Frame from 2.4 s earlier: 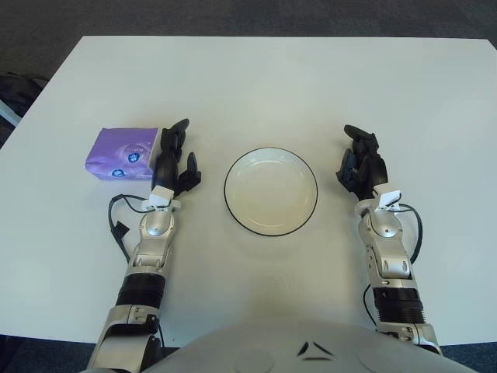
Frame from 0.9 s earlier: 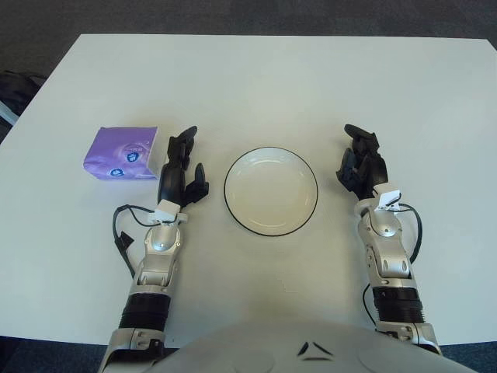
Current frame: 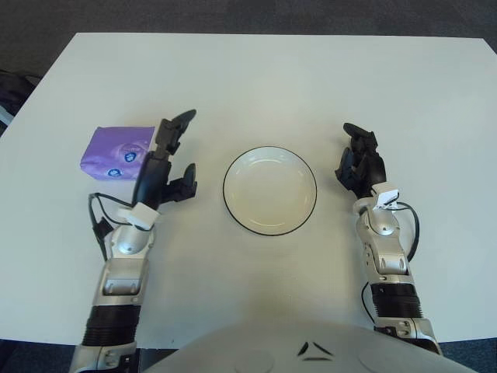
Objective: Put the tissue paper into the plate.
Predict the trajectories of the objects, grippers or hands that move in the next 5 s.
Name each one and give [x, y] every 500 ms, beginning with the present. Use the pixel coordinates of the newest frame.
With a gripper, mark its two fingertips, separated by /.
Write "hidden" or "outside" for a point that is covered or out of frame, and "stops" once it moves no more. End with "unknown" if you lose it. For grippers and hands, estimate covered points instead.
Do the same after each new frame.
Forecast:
left gripper: [193, 165]/[194, 111] [182, 150]/[170, 76] [123, 117]/[104, 34] [99, 100]/[80, 5] [99, 123]/[96, 44] [101, 140]/[113, 68] [102, 160]/[131, 96] [102, 173]/[141, 112] [107, 172]/[147, 112] [118, 174]/[151, 117] [128, 166]/[154, 111]
right gripper: [347, 148]/[345, 124] [347, 146]/[345, 123] [343, 141]/[342, 119] [340, 139]/[339, 117] [339, 137]/[339, 115] stops

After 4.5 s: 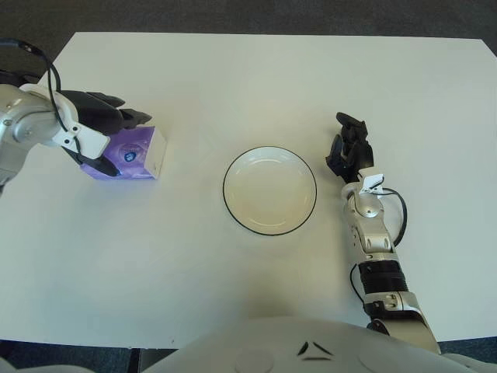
purple tissue pack: [123, 153] [123, 153] [123, 153] [124, 153] [125, 153] [127, 153] [127, 154] [127, 155] [131, 154] [135, 150] [140, 144]
left gripper: [118, 174]/[151, 117] [128, 166]/[154, 111] [132, 165]/[153, 113] [135, 167]/[151, 118] [138, 167]/[152, 120] [140, 168]/[154, 123] [140, 169]/[155, 126] [141, 169]/[153, 129] [144, 164]/[155, 130] [146, 159]/[158, 128] [148, 151]/[162, 125]

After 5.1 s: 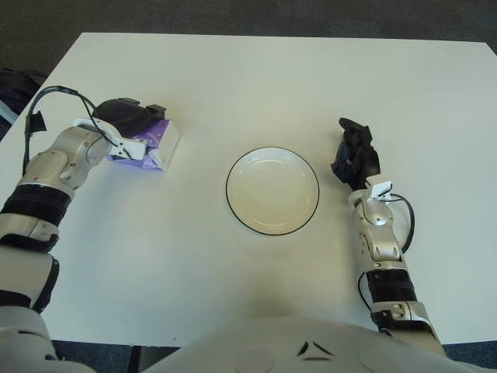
purple tissue pack: [141, 143] [169, 132] [196, 117] [212, 111] [254, 135] [272, 159] [282, 186] [285, 196] [286, 199] [283, 207] [283, 201]
left gripper: [148, 150]/[163, 124] [168, 143]/[190, 114] [194, 133]/[216, 96] [209, 130]/[233, 90] [242, 152]/[276, 115] [255, 172]/[298, 139] [262, 197]/[309, 164] [265, 208]/[311, 173] [269, 212]/[311, 173] [268, 207]/[321, 161] [266, 204]/[324, 145]

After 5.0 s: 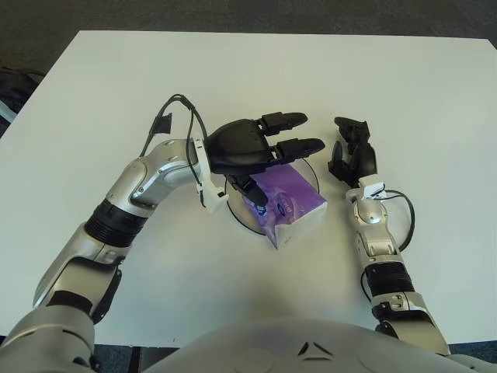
left gripper: [266, 204]/[324, 145] [264, 198]/[319, 140] [260, 181]/[306, 120] [253, 160]/[286, 92] [233, 131]/[250, 61] [216, 127]/[220, 66] [206, 142]/[200, 96] [198, 148]/[189, 110] [193, 146]/[184, 110] stops

